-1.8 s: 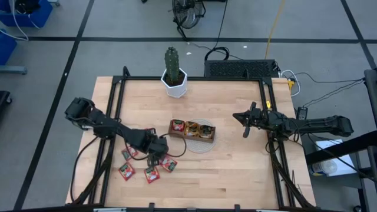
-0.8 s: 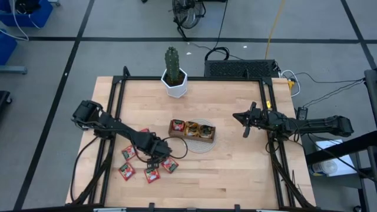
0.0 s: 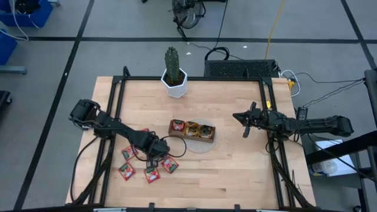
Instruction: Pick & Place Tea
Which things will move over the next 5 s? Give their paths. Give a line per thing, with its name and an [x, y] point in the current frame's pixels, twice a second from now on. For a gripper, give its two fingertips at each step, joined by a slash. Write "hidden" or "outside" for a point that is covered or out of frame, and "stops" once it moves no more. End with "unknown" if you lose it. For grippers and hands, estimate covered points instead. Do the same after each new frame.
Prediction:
robot's left gripper: [154, 151]/[154, 155] [159, 141]/[160, 143] [178, 122]/[179, 124] [180, 126]/[182, 128] [182, 127]/[183, 129] [181, 127]/[183, 129] [180, 125]/[184, 131] [177, 122]/[182, 129] [176, 120]/[180, 127] [177, 123]/[178, 127] [177, 132]/[177, 132]

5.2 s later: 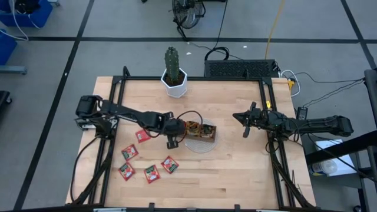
robot's left gripper: [178, 132]/[178, 132] [180, 127]/[180, 127] [180, 127]/[180, 127] [180, 131]/[180, 131] [180, 124]/[180, 124] [182, 132]/[182, 132] [181, 128]/[181, 128] [181, 124]/[181, 124] [182, 123]/[182, 123] [182, 127]/[182, 127] [179, 132]/[179, 132]

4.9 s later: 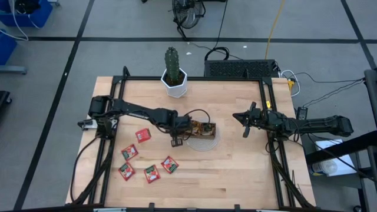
robot's left gripper: [180, 131]/[180, 131] [179, 132]/[179, 132] [178, 134]/[178, 134] [178, 127]/[178, 127] [178, 126]/[178, 126] [181, 130]/[181, 130] [167, 123]/[168, 123] [143, 130]/[147, 136] [136, 146]/[141, 152] [124, 149]/[131, 153] [141, 150]/[144, 156]

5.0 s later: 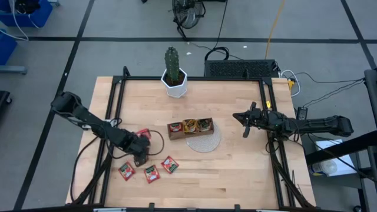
robot's left gripper: [141, 150]/[144, 156] [154, 162]/[154, 169] [150, 165]/[153, 171] [141, 163]/[144, 169] [140, 154]/[142, 161] [141, 154]/[141, 154] [142, 147]/[142, 147] [144, 134]/[144, 134] [147, 135]/[147, 135] [149, 139]/[149, 139] [149, 155]/[149, 155]

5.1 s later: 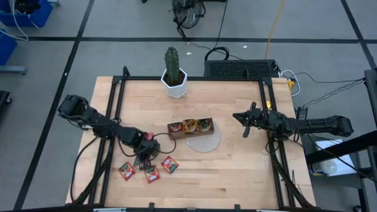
robot's left gripper: [147, 159]/[147, 159] [142, 170]/[142, 171] [141, 166]/[145, 171] [143, 162]/[148, 168] [158, 168]/[160, 175] [164, 159]/[165, 167] [150, 141]/[153, 149] [148, 157]/[151, 166] [145, 160]/[148, 168] [146, 160]/[149, 168] [151, 162]/[152, 163]

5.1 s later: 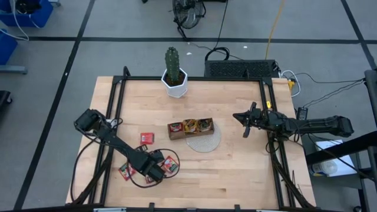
red tea packet: hidden [155, 143] [167, 129] [174, 122] [174, 124] [175, 125] [175, 125] hidden hidden hidden hidden
robot's left gripper: [151, 162]/[152, 163] [151, 148]/[151, 149] [171, 133]/[171, 134] [174, 126]/[174, 127] [174, 126]/[175, 129] [174, 124]/[175, 130] [175, 126]/[175, 127] [180, 132]/[180, 132] [179, 134]/[179, 134] [177, 131]/[177, 131] [176, 123]/[176, 123]

